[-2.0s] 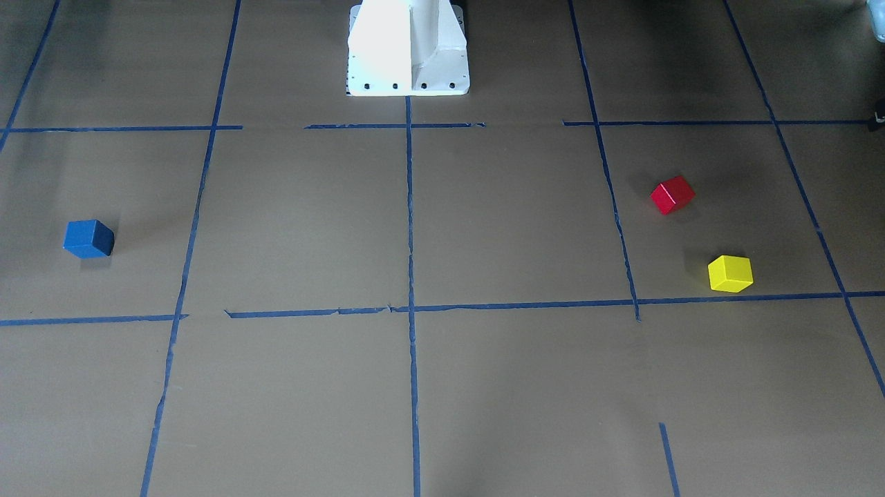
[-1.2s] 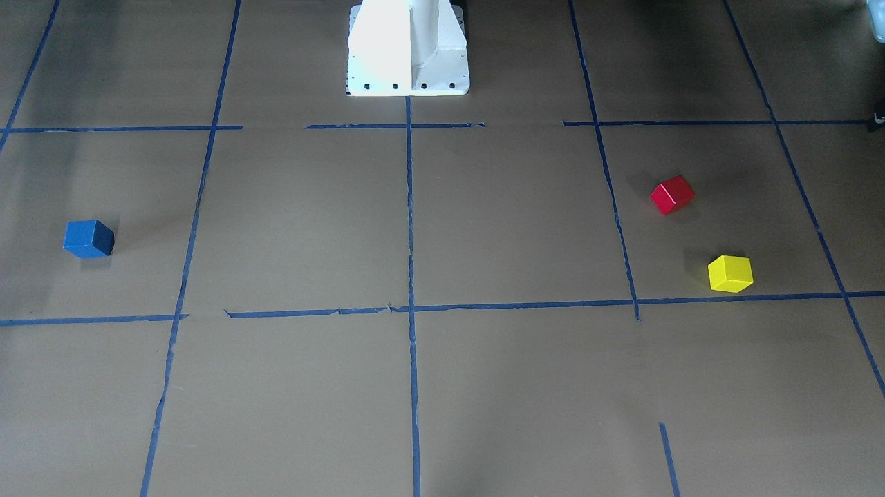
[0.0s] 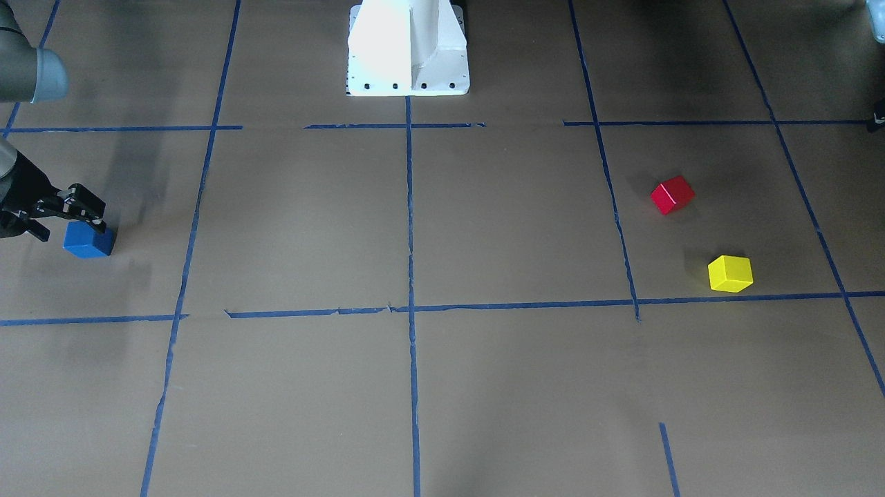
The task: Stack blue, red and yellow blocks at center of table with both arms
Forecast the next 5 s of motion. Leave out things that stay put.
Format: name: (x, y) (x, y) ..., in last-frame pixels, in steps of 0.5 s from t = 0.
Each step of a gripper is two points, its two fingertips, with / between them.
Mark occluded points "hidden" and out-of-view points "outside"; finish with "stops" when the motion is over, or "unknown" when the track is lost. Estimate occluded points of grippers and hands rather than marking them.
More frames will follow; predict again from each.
blue block: (88, 239) (88, 239) (91, 240) (95, 242) (238, 240) (355, 238) (395, 234) (411, 232) stops
robot's left gripper: outside/(866, 127) outside/(866, 127) outside/(866, 127) outside/(865, 127) outside/(866, 127) outside/(865, 128) outside/(865, 128) outside/(865, 128) outside/(865, 128) outside/(851, 132) outside/(852, 153)
robot's right gripper: (95, 235)/(41, 242) (100, 236)/(47, 243) (97, 241)/(66, 245) (124, 244)/(93, 251) (258, 246)/(228, 252) (393, 236)/(363, 239) (427, 231)/(399, 231) (435, 232)/(392, 232) (411, 233)/(356, 235) (238, 261)/(172, 273) (1, 241)/outside

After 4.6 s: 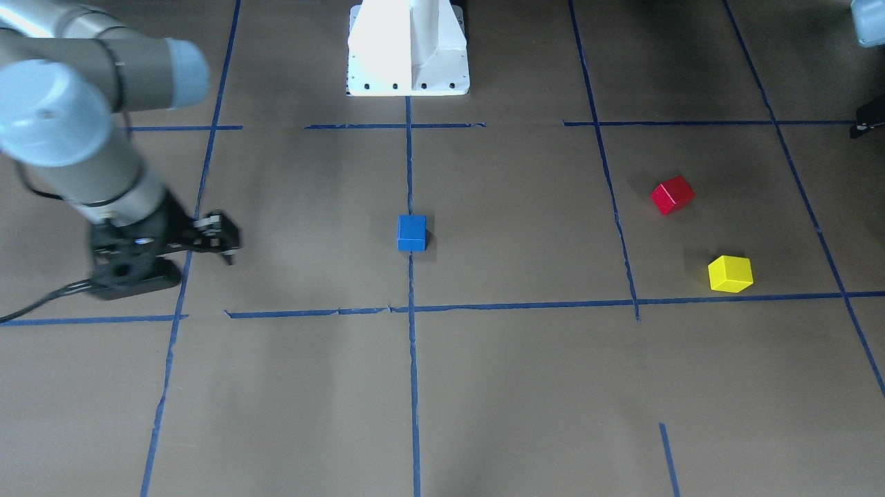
red block: (672, 195) (672, 195) (672, 195) (672, 195) (672, 195) (672, 195) (672, 195) (672, 195) (633, 193) (590, 191) (519, 200)
robot's left gripper: outside/(850, 134) outside/(853, 155) outside/(833, 166) (803, 158)/(757, 162) (716, 164)/(679, 180) (693, 178)/(657, 195) (693, 195)/(658, 211) (677, 197)/(652, 209) (660, 190)/(639, 198) (599, 193)/(573, 199) (512, 211)/(483, 212)
robot's right gripper: (213, 263)/(146, 277) outside outside outside stops

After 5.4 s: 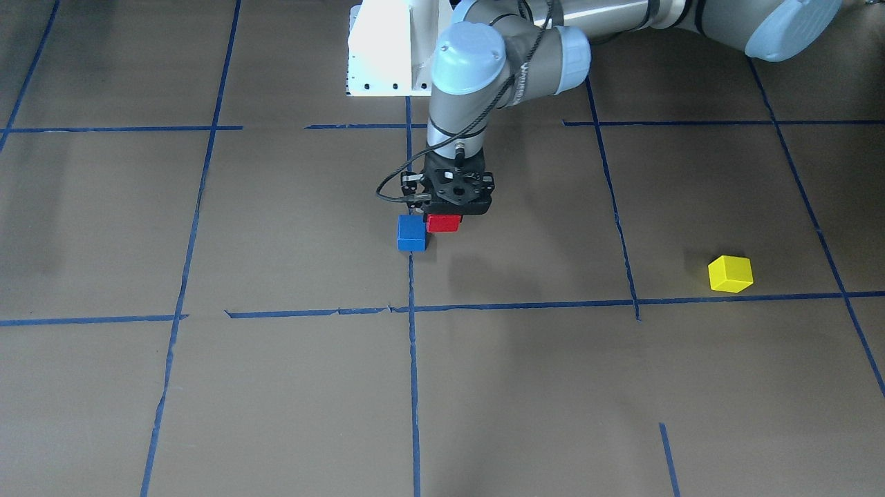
red block: (444, 214) (428, 212) (412, 210) (412, 213) (412, 217) stops
robot's left gripper: (456, 223)/(425, 223) (429, 226)/(399, 227) (424, 221)/(395, 220) (425, 224)/(396, 224) (429, 231)/(399, 231) (425, 234)/(395, 233) (424, 233)/(395, 233) (425, 233)/(394, 232) (431, 229)/(388, 228) (532, 232)/(479, 226) (716, 235)/(664, 226)

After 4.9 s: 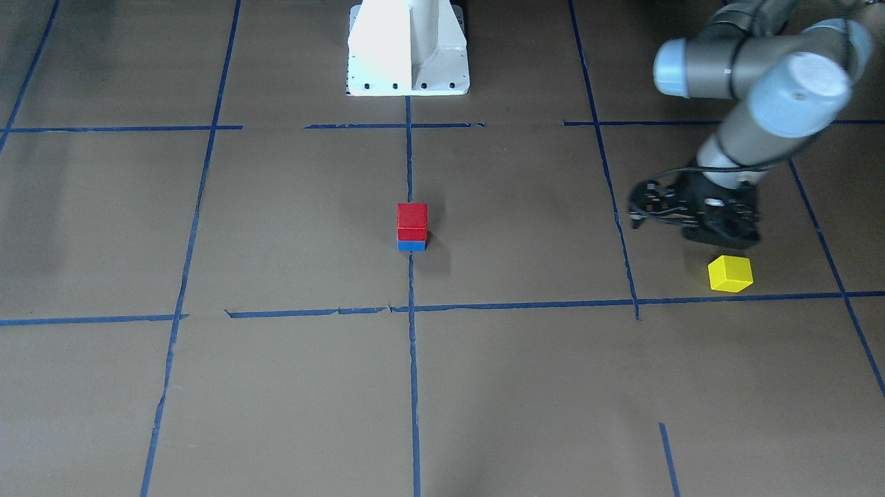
yellow block: (730, 273) (730, 273) (730, 273) (730, 273) (729, 273) (726, 273) (712, 277) (650, 265) (553, 241) (457, 216) (413, 207)
robot's left gripper: (682, 236)/(630, 227) (757, 244)/(708, 236) (759, 255)/(711, 248) (761, 269)/(713, 264) (757, 276)/(710, 272) (743, 275)/(700, 270) (720, 280)/(690, 277) (606, 254)/(574, 252) (465, 211)/(433, 211) (431, 209)/(400, 209) (429, 211)/(397, 211)

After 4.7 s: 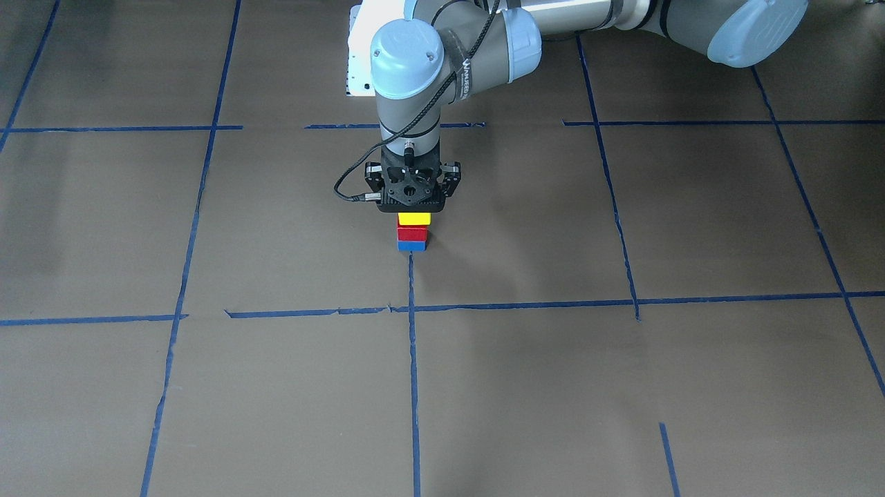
robot's left gripper: (429, 209)/(397, 210) (428, 212)/(397, 212) (426, 211)/(395, 211) (427, 211)/(394, 211) (436, 210)/(382, 210) (483, 226)/(426, 223) (628, 261)/(570, 250) (785, 260)/(728, 243) outside/(845, 199) outside/(860, 174) outside/(866, 171)

